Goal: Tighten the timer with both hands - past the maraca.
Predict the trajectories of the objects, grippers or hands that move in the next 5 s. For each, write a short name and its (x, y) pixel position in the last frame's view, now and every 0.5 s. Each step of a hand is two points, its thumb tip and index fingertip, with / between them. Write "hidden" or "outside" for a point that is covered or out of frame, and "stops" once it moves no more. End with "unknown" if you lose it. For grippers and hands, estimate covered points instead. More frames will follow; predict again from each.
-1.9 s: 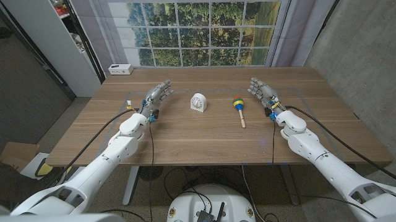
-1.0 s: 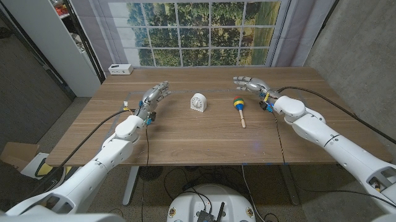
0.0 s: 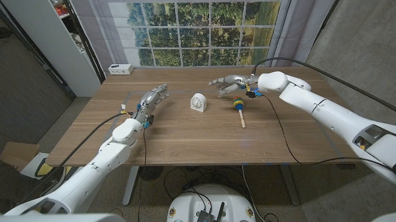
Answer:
white kitchen timer: (199, 102) (199, 102) (199, 102) (199, 102) (199, 102) (201, 103) (204, 104) (207, 104) (208, 102) (208, 100) (206, 97)
left robot hand: (170, 95)/(166, 85) (170, 96)/(166, 86) (169, 97)/(166, 88) (168, 98)/(165, 89) (167, 99)/(164, 89) (167, 99)/(164, 89) (167, 99)/(165, 89) (168, 99)/(166, 89) (169, 98)/(167, 88) (171, 97)/(170, 87) (179, 94)/(177, 86)
right robot hand: (218, 97)/(209, 84) (213, 100)/(200, 87) (207, 100)/(191, 89) (203, 99)/(185, 93) (204, 100)/(187, 97) (207, 102)/(190, 101) (210, 104)/(192, 104) (213, 104)/(194, 106) (213, 102)/(196, 105) (212, 99)/(196, 102) (207, 95)/(194, 96)

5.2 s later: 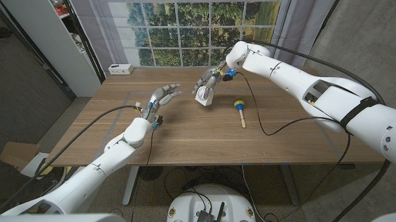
white kitchen timer: (205, 96) (200, 93) (197, 93) (196, 93) (195, 94) (194, 94) (194, 94) (195, 95) (196, 97) (197, 99) (198, 100)
left robot hand: (182, 93)/(180, 85) (187, 90)/(186, 83) (189, 88)/(189, 81) (187, 91)/(190, 85) (187, 92)/(190, 86) (187, 93)/(190, 87) (187, 93)/(189, 87) (188, 93)/(190, 87) (189, 93)/(191, 87) (189, 94)/(192, 88) (188, 90)/(192, 90)
right robot hand: (205, 94)/(192, 93) (200, 91)/(190, 89) (197, 91)/(188, 88) (195, 91)/(187, 88) (194, 92)/(187, 89) (193, 92)/(186, 89) (192, 92)/(186, 89) (192, 93)/(187, 90) (193, 94)/(188, 91) stops

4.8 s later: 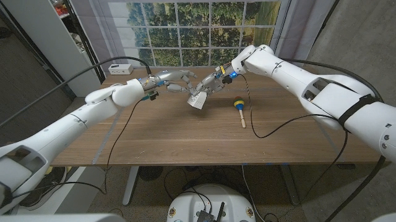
white kitchen timer: (197, 99) (198, 100) (200, 101) (202, 100) (203, 98) (203, 99) (202, 105) (200, 109) (200, 110) stops
left robot hand: (189, 91)/(192, 90) (188, 89)/(192, 89) (184, 84)/(190, 84) (182, 75)/(186, 72) (174, 72)/(176, 69) (167, 83)/(173, 79) (170, 86)/(175, 83) (171, 88)/(176, 86) (171, 90)/(176, 88) (168, 91)/(173, 88) (168, 91)/(172, 88)
right robot hand: (194, 96)/(189, 93) (194, 96)/(191, 93) (196, 96)/(193, 93) (198, 96)/(194, 93) (200, 94)/(194, 90) (200, 96)/(194, 90) (198, 104)/(191, 97) (197, 110)/(188, 104) (199, 113)/(186, 107) (201, 115)/(187, 108) (207, 114)/(191, 109)

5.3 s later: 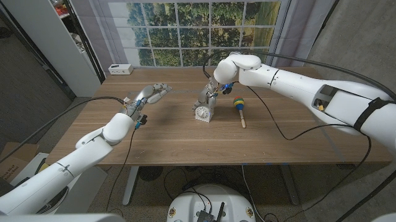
white kitchen timer: (204, 113) (208, 114) (210, 112) (210, 109) (206, 103) (202, 98) (198, 94) stops
left robot hand: (167, 91)/(172, 88) (168, 91)/(173, 89) (170, 91)/(174, 88) (174, 91)/(176, 87) (182, 92)/(179, 84) (185, 92)/(183, 83) (187, 92)/(188, 84) (188, 91)/(191, 85) stops
right robot hand: (211, 113)/(193, 109) (216, 113)/(196, 113) (218, 112)/(199, 113) (218, 109)/(199, 110) (214, 104)/(196, 101) (209, 99)/(192, 94) (204, 96)/(189, 90) stops

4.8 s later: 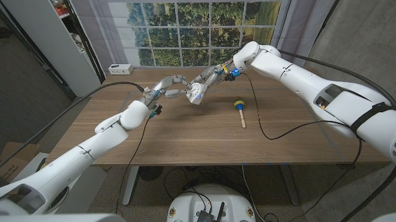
left robot hand: (187, 92)/(191, 87) (189, 92)/(191, 86) (190, 92)/(192, 86) (191, 90)/(194, 86) (193, 88)/(198, 85) (194, 86)/(199, 84) (195, 86)/(197, 83) (191, 84)/(191, 79) (186, 86)/(187, 78) (186, 89)/(186, 81) (188, 90)/(189, 84)

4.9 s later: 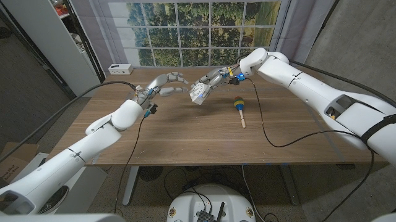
white kitchen timer: (200, 94) (199, 94) (199, 94) (199, 95) (199, 96) (200, 97) (200, 97) (200, 98) (199, 99) (199, 102) (199, 103)
left robot hand: (188, 90)/(188, 83) (189, 91)/(191, 85) (188, 92)/(192, 86) (189, 93)/(192, 87) (190, 94)/(193, 87) (192, 94)/(194, 88) (192, 94)/(194, 87) (192, 94)/(195, 88) (193, 94)/(197, 89) (194, 94)/(200, 90) (195, 93)/(202, 88)
right robot hand: (204, 94)/(191, 87) (204, 95)/(191, 87) (203, 95)/(191, 87) (203, 96)/(191, 88) (203, 97)/(191, 89) (204, 97)/(192, 89) (204, 97)/(192, 89) (204, 98)/(192, 90) (204, 100)/(193, 91) (203, 102)/(194, 93) (204, 103)/(195, 94)

